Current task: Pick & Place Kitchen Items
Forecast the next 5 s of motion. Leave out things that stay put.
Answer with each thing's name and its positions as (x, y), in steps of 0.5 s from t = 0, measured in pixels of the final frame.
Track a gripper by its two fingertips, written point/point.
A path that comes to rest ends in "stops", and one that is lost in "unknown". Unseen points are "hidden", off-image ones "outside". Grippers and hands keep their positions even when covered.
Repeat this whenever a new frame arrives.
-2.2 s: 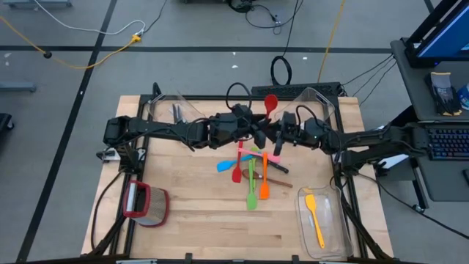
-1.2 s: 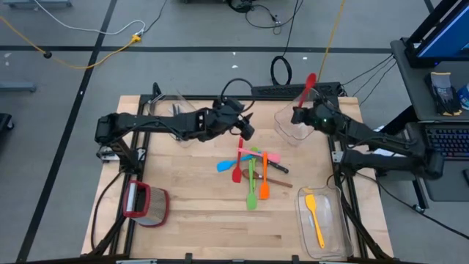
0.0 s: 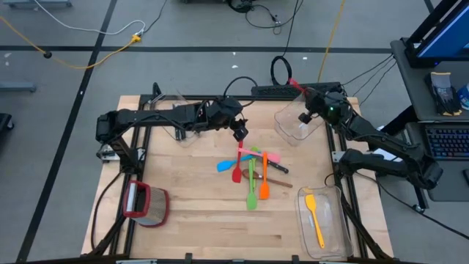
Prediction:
red spoon: (306, 91) (306, 95) (303, 104) (302, 109) (302, 111) (302, 113) (303, 117) (303, 119) stops
robot's right gripper: (306, 92)/(307, 91) (320, 90)/(320, 89) (314, 94)/(314, 93) (314, 100)/(313, 99) (312, 100)/(311, 99) (310, 100)/(309, 99) (311, 107)/(311, 105) (311, 113)/(311, 112) (311, 115)/(311, 113) (309, 117)/(309, 116) (310, 120)/(310, 118)

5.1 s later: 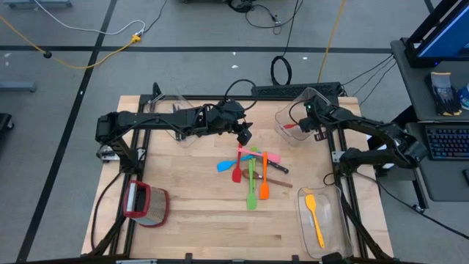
robot's left gripper: (246, 115)/(252, 123) (246, 115)/(252, 123) (246, 115)/(252, 123) (246, 115)/(252, 123) (246, 117)/(252, 124) (247, 120)/(253, 128) (249, 123)/(254, 131) (247, 129)/(249, 137) (248, 142)/(248, 149) (253, 148)/(251, 155) (256, 165)/(251, 169)
robot's right gripper: (310, 120)/(310, 118) (311, 118)/(311, 115) (312, 118)/(311, 112) (312, 111)/(312, 105) (301, 115)/(304, 109) (289, 134)/(289, 127) (295, 151)/(292, 145) stops

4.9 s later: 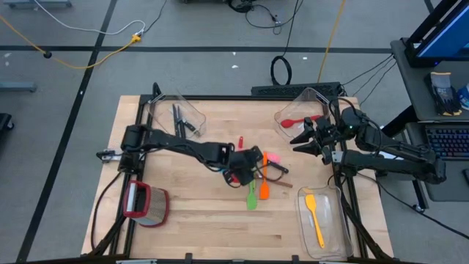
robot's left gripper: (256, 164)/(251, 168) (254, 166)/(249, 170) (253, 162)/(248, 165) (254, 163)/(248, 165) (253, 164)/(247, 165) (254, 164)/(248, 165) (253, 164)/(247, 165) (251, 163)/(249, 164) (251, 159)/(250, 159) (250, 159)/(250, 159) (245, 157)/(245, 157)

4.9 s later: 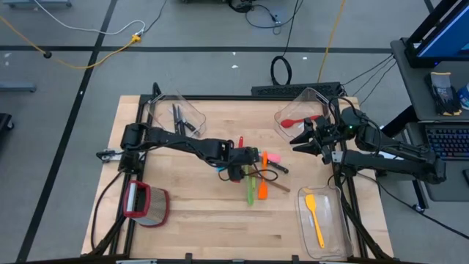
green spatula: (249, 183) (259, 168) (270, 152) (275, 132) (278, 102) (279, 92) (280, 93) (280, 95) (284, 102) stops
robot's left gripper: (246, 158)/(245, 158) (241, 150)/(241, 150) (247, 150)/(247, 150) (252, 149)/(252, 149) (265, 125)/(266, 126) (269, 122)/(269, 122) (269, 123)/(269, 123) (269, 125)/(269, 125) (273, 132)/(273, 133) stops
robot's right gripper: (293, 148)/(290, 143) (293, 148)/(290, 143) (293, 141)/(290, 135) (305, 114)/(304, 107) (301, 116)/(300, 107) (282, 117)/(281, 104) (276, 115)/(275, 103) (274, 114)/(271, 102) (274, 115)/(271, 103) (273, 115)/(270, 107) (271, 112)/(271, 112)

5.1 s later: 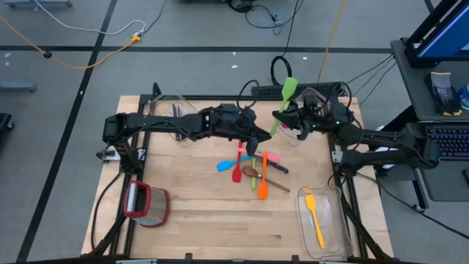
green spatula: (284, 104) (295, 131) (310, 162) (321, 187) (322, 202) (324, 216) (322, 217) (320, 216) (314, 223) stops
robot's left gripper: (270, 134)/(271, 137) (255, 136)/(258, 140) (249, 124)/(253, 128) (245, 122)/(249, 126) (241, 127)/(244, 131) (242, 127)/(245, 131) (242, 129)/(246, 133) (242, 129)/(246, 133) (242, 129)/(246, 133) (246, 127)/(249, 131) (249, 132)/(252, 136)
robot's right gripper: (273, 113)/(273, 113) (291, 138)/(290, 137) (311, 174)/(311, 174) (327, 197)/(327, 197) (328, 216)/(328, 216) (326, 230)/(327, 230) (322, 225)/(322, 224) (320, 224)/(320, 224) (317, 225)/(321, 224) (317, 238)/(319, 237) (313, 238)/(313, 238)

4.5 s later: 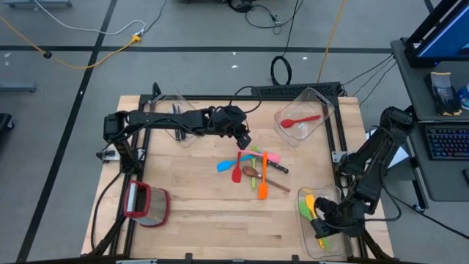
robot's left gripper: (246, 127)/(249, 131) (249, 132)/(252, 136) (251, 136)/(253, 141) (251, 141)/(253, 147) (239, 139)/(240, 145) (216, 139)/(217, 145) (204, 141)/(205, 146) (202, 139)/(203, 144) (201, 140)/(202, 145) (194, 140)/(194, 146) (188, 140)/(189, 145)
robot's right gripper: (317, 238)/(319, 237) (313, 238)/(313, 238) (294, 218)/(294, 218) (280, 205)/(280, 205) (273, 191)/(273, 191) (269, 179)/(269, 179) (266, 172)/(266, 172) (260, 171)/(260, 171) (262, 161)/(262, 161) (263, 163)/(263, 163) (264, 165)/(261, 162)

